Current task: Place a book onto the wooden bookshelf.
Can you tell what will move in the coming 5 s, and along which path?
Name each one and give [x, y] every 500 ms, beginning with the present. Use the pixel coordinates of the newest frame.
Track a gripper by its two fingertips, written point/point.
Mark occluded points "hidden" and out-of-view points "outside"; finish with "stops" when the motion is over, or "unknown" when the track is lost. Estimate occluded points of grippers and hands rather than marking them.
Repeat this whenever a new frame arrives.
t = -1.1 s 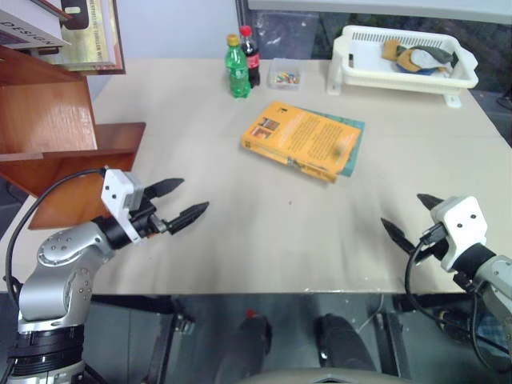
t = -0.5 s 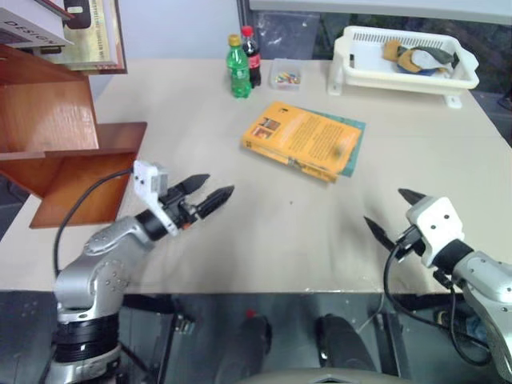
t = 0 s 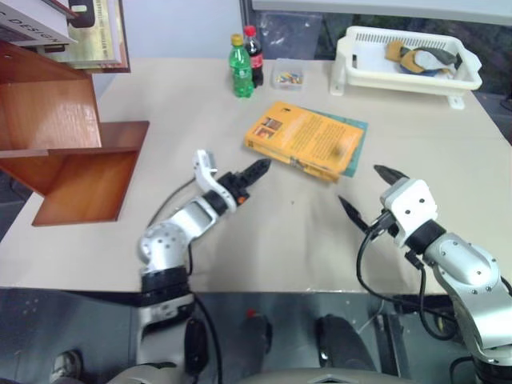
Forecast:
thick orange book: [302, 141] [305, 141] [302, 138] [293, 140] [282, 142] [282, 104] [237, 116] [104, 106] [37, 99] [27, 115] [8, 128]
left gripper: [259, 166]/[270, 160] [290, 156]/[296, 137] [296, 153]/[302, 140] [286, 153]/[291, 143] [274, 154]/[280, 146] [262, 130]/[274, 134] [207, 112]/[208, 126] [90, 102]/[88, 117] outside outside outside
right gripper: [374, 166]/[338, 196] [374, 165]/[335, 194] [379, 172]/[340, 200] [379, 172]/[340, 200] [378, 174]/[339, 202] [377, 174]/[338, 200] [354, 171]/[322, 205] [308, 158]/[290, 214] [296, 129]/[283, 188] [291, 129]/[280, 186] [288, 126]/[278, 182]

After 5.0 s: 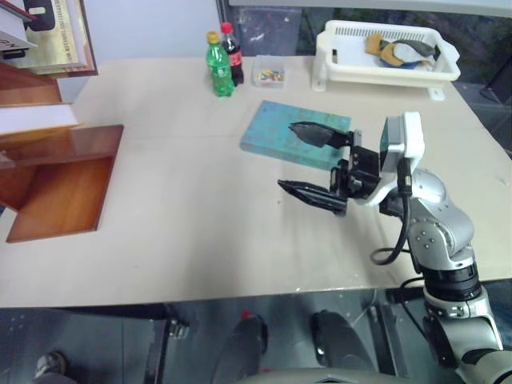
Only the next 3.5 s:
thick orange book: [8, 128] [12, 134] [17, 141] [24, 147] [29, 150] [31, 150] [42, 146] [45, 144]
left gripper: outside outside outside outside outside outside [184, 129]/[213, 175] [215, 190]/[227, 198]
right gripper: [288, 126]/[278, 182] [283, 133]/[273, 193] [281, 133]/[271, 192] [280, 127]/[269, 183] [281, 126]/[269, 177] [287, 131]/[276, 181] [321, 143]/[303, 187] [365, 178]/[338, 206]

